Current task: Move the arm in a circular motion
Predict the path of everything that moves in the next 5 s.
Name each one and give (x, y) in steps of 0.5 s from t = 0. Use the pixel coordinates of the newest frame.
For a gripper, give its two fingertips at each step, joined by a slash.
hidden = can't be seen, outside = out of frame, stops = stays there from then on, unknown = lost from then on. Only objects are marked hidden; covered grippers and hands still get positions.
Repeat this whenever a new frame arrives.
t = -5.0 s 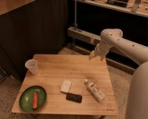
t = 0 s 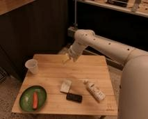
robot's right gripper: (62, 63)/(73, 60) (70, 67)/(81, 65) (69, 67)/(80, 66) (78, 72)/(90, 72) (92, 82)/(104, 84) (94, 98)/(108, 98) (83, 95)/(96, 94) (71, 98)/(84, 95) (59, 94)/(73, 89) (61, 80)/(73, 77) (63, 66)/(73, 63)

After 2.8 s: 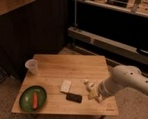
robot's right gripper: (88, 96)/(102, 96) (76, 99)/(90, 96) (62, 95)/(76, 90) (60, 87)/(73, 83) (62, 71)/(73, 68) (67, 60)/(77, 60) (73, 61)/(83, 61) (78, 65)/(89, 65) (71, 70)/(83, 68) (69, 74)/(81, 71) (64, 72)/(76, 69)

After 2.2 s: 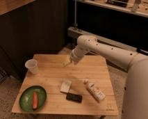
robot's right gripper: (63, 66)/(73, 63) (69, 59)/(80, 59) (76, 63)/(86, 63) (76, 68)/(87, 67) (69, 71)/(81, 69) (68, 74)/(80, 71) (62, 73)/(74, 69) (67, 74)/(79, 70) (65, 73)/(77, 69) (66, 73)/(78, 69) (62, 62)/(74, 57)

